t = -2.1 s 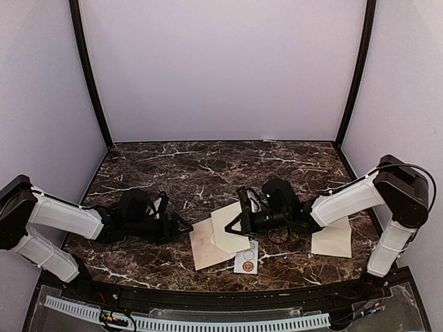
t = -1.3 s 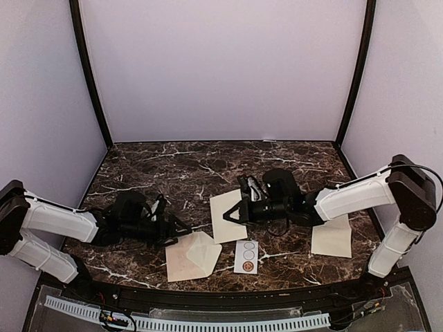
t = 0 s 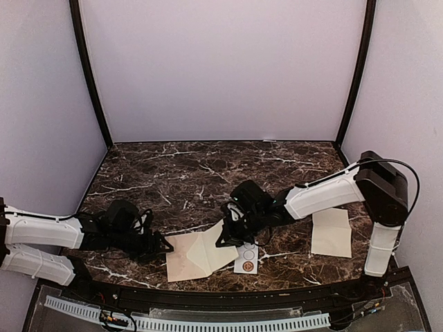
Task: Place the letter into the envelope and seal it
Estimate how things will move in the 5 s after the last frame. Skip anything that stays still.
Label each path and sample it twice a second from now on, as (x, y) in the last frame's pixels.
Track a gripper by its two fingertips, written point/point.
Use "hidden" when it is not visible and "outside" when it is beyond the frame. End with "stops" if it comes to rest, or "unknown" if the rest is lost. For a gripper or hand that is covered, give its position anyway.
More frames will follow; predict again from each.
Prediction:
cream folded letter: (213, 246) (212, 246) (210, 248) (209, 249) (207, 250) (203, 251) (198, 253) (200, 253) (203, 253) (200, 257) (199, 259)
robot's right gripper: (217, 246)/(218, 246) (215, 246)/(216, 246) (214, 248)/(214, 248) (213, 250)/(213, 250) (211, 250)/(211, 250) (205, 253)/(206, 253) (199, 252)/(199, 252) (199, 251)/(204, 252) (208, 245)/(217, 245) (215, 249)/(215, 249) (215, 251)/(217, 251)

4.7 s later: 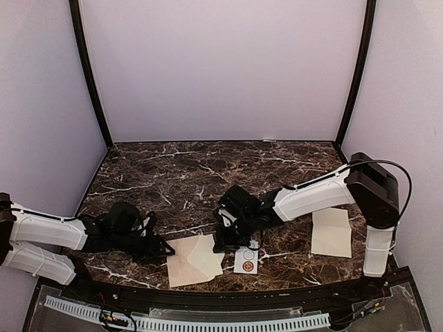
robot's left gripper: (166, 257)/(174, 253) (165, 258)/(173, 254) (164, 259)/(172, 254) (167, 260)/(174, 256) (169, 260)/(175, 256) (169, 261)/(176, 257) (170, 260)/(176, 256) (161, 256)/(171, 251) (151, 225)/(171, 219) (143, 191)/(163, 187) (145, 195)/(165, 194)
robot's right gripper: (215, 251)/(215, 251) (216, 251)/(219, 251) (217, 251)/(221, 251) (217, 252)/(219, 252) (214, 255)/(215, 255) (209, 256)/(209, 256) (204, 257)/(205, 257) (202, 252)/(208, 252) (220, 215)/(245, 215) (297, 219)/(323, 226) (295, 226)/(318, 235)

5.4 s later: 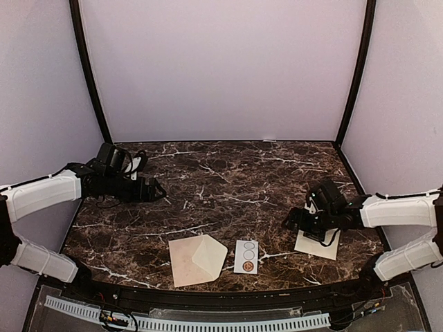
white seal sticker sheet: (246, 257) (244, 257) (240, 257) (240, 257) (240, 257) (238, 255) stops
cream creased paper sheet: (319, 233) (283, 233) (276, 234) (276, 233) (274, 233) (272, 230) (272, 226) (274, 201) (255, 197) (235, 211) (234, 214)
robot's left gripper: (146, 196)/(165, 194) (147, 198)/(166, 195) (176, 205)/(193, 202) (239, 212)/(255, 211) (248, 223)/(263, 222) (249, 223)/(264, 222) (249, 223)/(264, 222) (232, 185)/(251, 189) (209, 154)/(226, 173) (221, 196)/(231, 223) (221, 205)/(226, 224)
robot's right gripper: (282, 225)/(304, 234) (242, 224)/(264, 231) (245, 213)/(268, 219) (286, 230)/(306, 239) (284, 228)/(298, 239) (283, 227)/(291, 235) (285, 224)/(286, 226) (288, 199)/(288, 199) (261, 192)/(261, 192) (242, 202)/(242, 201) (240, 203)/(240, 203)

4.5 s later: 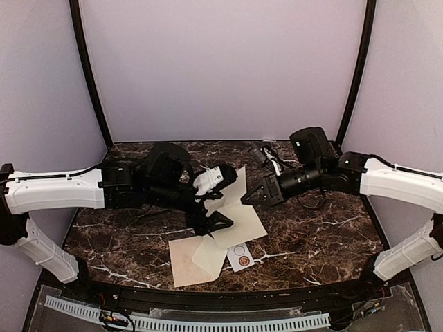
cream creased paper sheet: (235, 211) (234, 214) (232, 217) (231, 220) (232, 191) (233, 174) (236, 179) (234, 185) (231, 187) (232, 189) (238, 197)
robot's left gripper: (221, 196)/(231, 223) (221, 205)/(226, 224) (220, 214)/(222, 221) (217, 223)/(217, 224) (214, 204)/(215, 204) (219, 184)/(220, 185) (216, 182)/(219, 186) (211, 170)/(214, 172) (214, 173)/(214, 173) (214, 173)/(214, 173) (210, 180)/(216, 183)
robot's right gripper: (242, 202)/(242, 201) (240, 203)/(240, 203) (239, 204)/(239, 204) (238, 200)/(246, 197) (252, 184)/(265, 182) (243, 188)/(248, 186) (242, 183)/(242, 183) (241, 191)/(241, 191) (240, 193)/(239, 191) (236, 191)/(234, 189) (237, 187)/(237, 187)

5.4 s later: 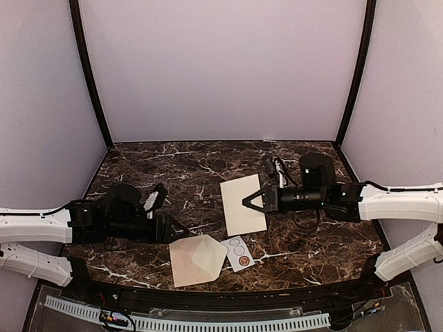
cream creased paper sheet: (244, 205) (230, 225) (217, 226) (212, 219) (212, 218) (212, 218) (211, 218) (212, 220) (213, 220) (217, 232) (217, 248)
robot's left gripper: (176, 233)/(189, 232) (163, 261)/(176, 255) (187, 238)/(195, 234) (200, 241)/(201, 240) (201, 239)/(201, 239) (201, 240)/(201, 240) (200, 239)/(200, 239) (201, 240)/(201, 240) (200, 240)/(202, 239) (173, 251)/(186, 246) (167, 261)/(181, 256)
robot's right gripper: (243, 203)/(244, 203) (230, 233)/(230, 233) (216, 224)/(216, 224) (212, 216)/(212, 216) (208, 223)/(209, 223) (204, 224)/(206, 225) (203, 224)/(206, 225) (201, 226)/(204, 227) (203, 226)/(203, 226) (214, 242)/(215, 242) (218, 253)/(218, 253)

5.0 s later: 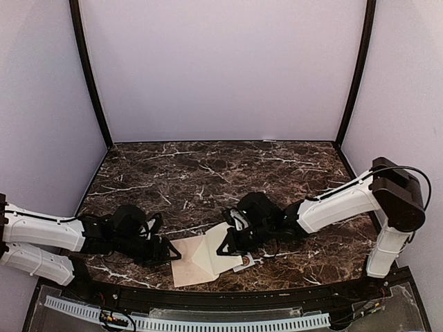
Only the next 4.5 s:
cream creased paper sheet: (217, 249) (216, 250) (216, 252) (216, 252) (215, 253) (213, 253) (210, 253) (210, 252) (211, 251) (209, 255)
robot's left gripper: (167, 261)/(181, 256) (171, 262)/(183, 257) (173, 262)/(185, 258) (175, 263)/(186, 258) (176, 263)/(187, 258) (176, 262)/(188, 258) stops
robot's right gripper: (218, 253)/(218, 253) (219, 255)/(219, 255) (220, 256)/(220, 256) (219, 257)/(219, 257) (216, 258)/(217, 258) (214, 259)/(215, 259) (209, 257)/(210, 257) (209, 253)/(220, 253) (217, 247)/(220, 247) (219, 251)/(220, 251)

